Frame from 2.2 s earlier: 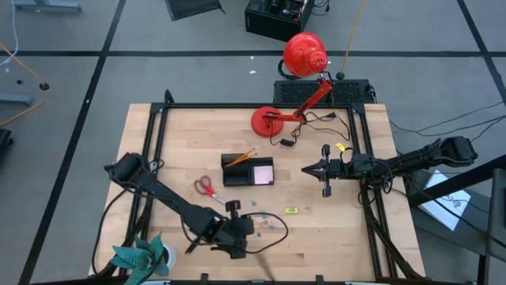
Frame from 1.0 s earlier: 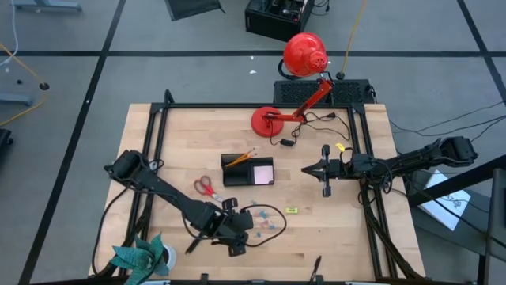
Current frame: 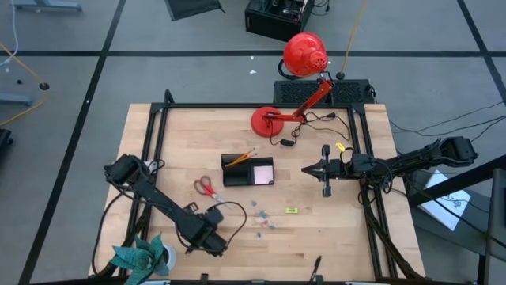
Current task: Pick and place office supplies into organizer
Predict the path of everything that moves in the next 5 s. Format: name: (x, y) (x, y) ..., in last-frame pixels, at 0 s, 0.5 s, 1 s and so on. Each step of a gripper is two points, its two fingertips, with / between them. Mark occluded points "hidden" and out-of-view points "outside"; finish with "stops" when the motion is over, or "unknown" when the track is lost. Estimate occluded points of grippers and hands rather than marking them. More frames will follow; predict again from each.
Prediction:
black pen 3: hidden hidden hidden hidden hidden (240, 150) (242, 148) (241, 153) (239, 157) stops
robot's left gripper: (203, 224)/(206, 228) (200, 224)/(204, 229) (203, 226)/(204, 227) (208, 216)/(209, 217) (223, 181)/(224, 182) (232, 146)/(233, 147) (248, 143)/(249, 145) (243, 150)/(244, 152) (242, 155)/(243, 156) (243, 154)/(244, 157) (243, 153)/(246, 159)

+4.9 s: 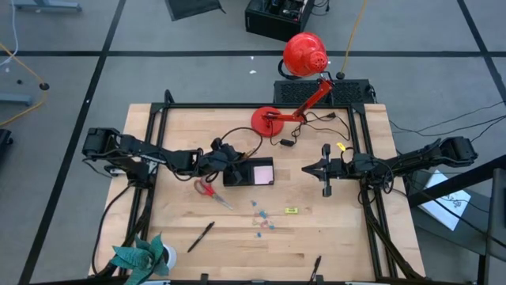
black pen 2: (201, 237) (201, 237) (201, 237) (201, 237) (201, 237) (204, 235) (210, 232) (215, 230) hidden hidden (236, 158)
robot's left gripper: (242, 153)/(245, 159) (229, 160)/(231, 167) (215, 221)/(218, 228) (207, 229)/(214, 239) (207, 222)/(214, 232) (204, 222)/(209, 230) (209, 224)/(210, 225) (237, 211)/(238, 213) (250, 170)/(251, 171) (258, 159)/(258, 160) (240, 157)/(240, 158)

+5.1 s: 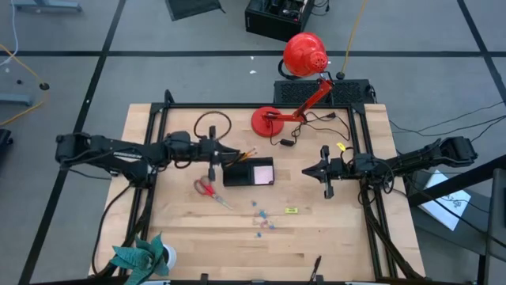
robot's left gripper: (238, 153)/(238, 154) (236, 152)/(236, 153) (238, 158)/(238, 159) (240, 154)/(240, 159) (233, 167)/(232, 175) (227, 164)/(227, 165) (226, 170)/(225, 171) (225, 170)/(225, 171) (225, 171)/(225, 172) stops
robot's right gripper: (302, 172)/(302, 171) (302, 171)/(302, 171) (302, 171)/(302, 171) (302, 171)/(302, 171) (302, 172)/(302, 171) (299, 188)/(299, 188) (313, 229)/(313, 229) (309, 270)/(309, 270) (317, 283)/(317, 283) (308, 272)/(317, 270) (314, 276)/(324, 273)

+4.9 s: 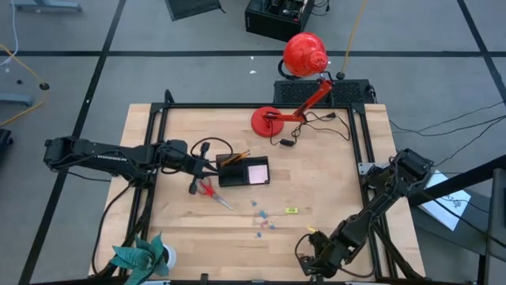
black pen 1: (315, 269) (315, 269) (315, 269) (315, 269) (311, 267) (308, 262) hidden hidden hidden (298, 232) (298, 232)
robot's right gripper: (313, 277)/(322, 274) (314, 270)/(324, 267) (315, 272)/(324, 270) (315, 265)/(321, 263) (311, 249)/(313, 248) (303, 238)/(305, 237) (293, 224)/(293, 223) (291, 223)/(291, 223) (285, 223)/(291, 219) (285, 224)/(290, 219) (291, 223)/(296, 219)

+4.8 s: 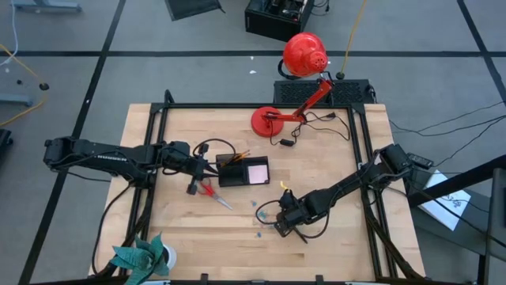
black pen 1: (298, 232) (298, 232) (301, 231) (304, 230) (294, 217) (260, 196) (246, 182) (232, 168) (220, 157) stops
robot's left gripper: (220, 174)/(220, 176) (220, 174)/(220, 176) (219, 175)/(218, 177) (219, 175)/(218, 177) (219, 175)/(219, 177) (215, 153)/(215, 155) (201, 148)/(201, 150) stops
robot's right gripper: (287, 223)/(292, 219) (295, 222)/(299, 219) (303, 221)/(305, 219) (296, 217)/(297, 215) (285, 212)/(285, 211) (257, 192)/(257, 191) (234, 151)/(235, 150) (231, 144)/(231, 142) (216, 150)/(217, 149) (219, 155)/(219, 153) (219, 156)/(220, 153)

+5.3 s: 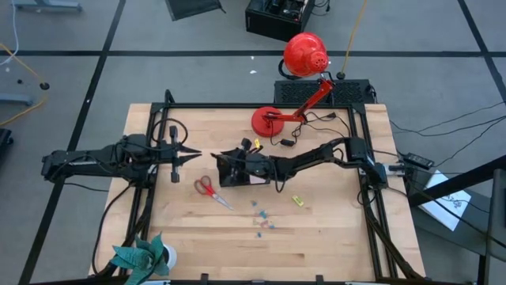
robot's left gripper: (202, 152)/(202, 154) (202, 154)/(202, 156) (204, 159)/(204, 161) (209, 161)/(209, 163) stops
robot's right gripper: (218, 158)/(221, 152) (237, 164)/(239, 157) (275, 193)/(279, 185) (293, 193)/(300, 185) (295, 201)/(303, 194) (294, 206)/(302, 198) (298, 205)/(304, 199) (300, 203)/(301, 201) (278, 200)/(279, 197) (251, 196)/(252, 193) (236, 183)/(236, 181)

